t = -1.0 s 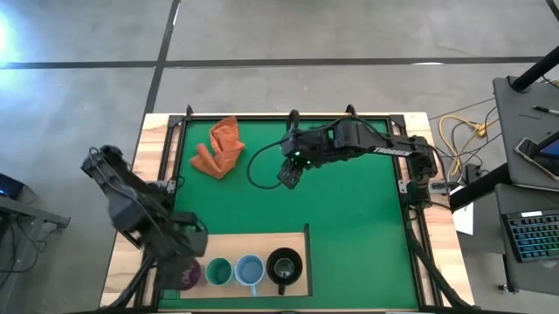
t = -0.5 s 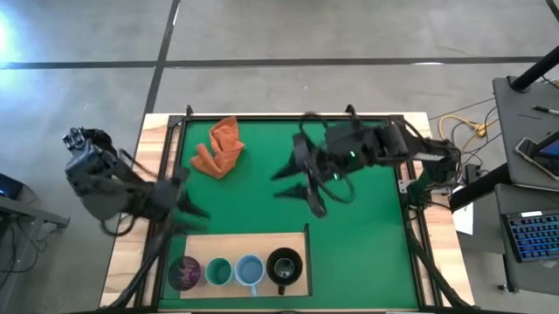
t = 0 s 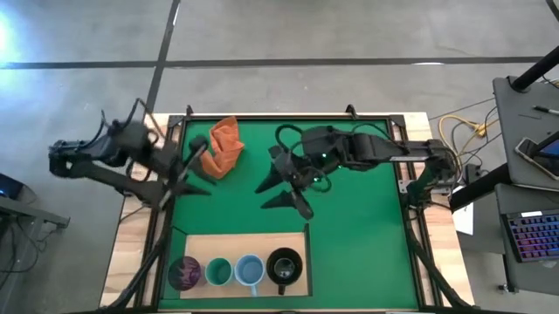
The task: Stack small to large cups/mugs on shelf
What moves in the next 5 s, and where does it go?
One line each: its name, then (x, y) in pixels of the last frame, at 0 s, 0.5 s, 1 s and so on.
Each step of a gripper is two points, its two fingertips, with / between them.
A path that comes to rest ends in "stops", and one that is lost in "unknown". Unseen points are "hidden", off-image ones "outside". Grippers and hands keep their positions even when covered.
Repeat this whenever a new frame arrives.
robot's left gripper: (216, 192)/(211, 200) (240, 169)/(238, 174) (222, 173)/(220, 178) (215, 176)/(213, 180) (223, 185)/(222, 188) stops
robot's right gripper: (263, 209)/(259, 196) (263, 159)/(260, 149) (297, 154)/(297, 145) (325, 162)/(324, 153) (334, 169)/(332, 161) (341, 183)/(338, 174) (355, 180)/(349, 171) (384, 193)/(374, 184) (387, 182)/(382, 171) (408, 201)/(395, 193) (391, 209)/(380, 200)

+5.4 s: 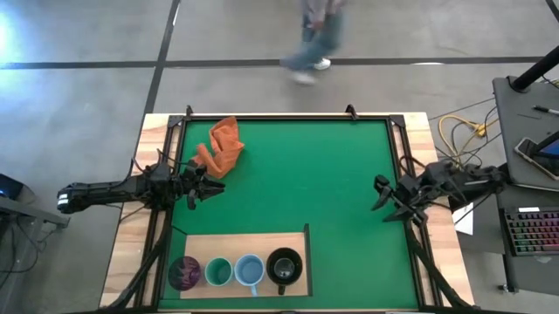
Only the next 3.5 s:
robot's right gripper: (381, 220)/(372, 211) (371, 213)/(364, 203) (368, 220)/(360, 211) (364, 216)/(357, 207) stops

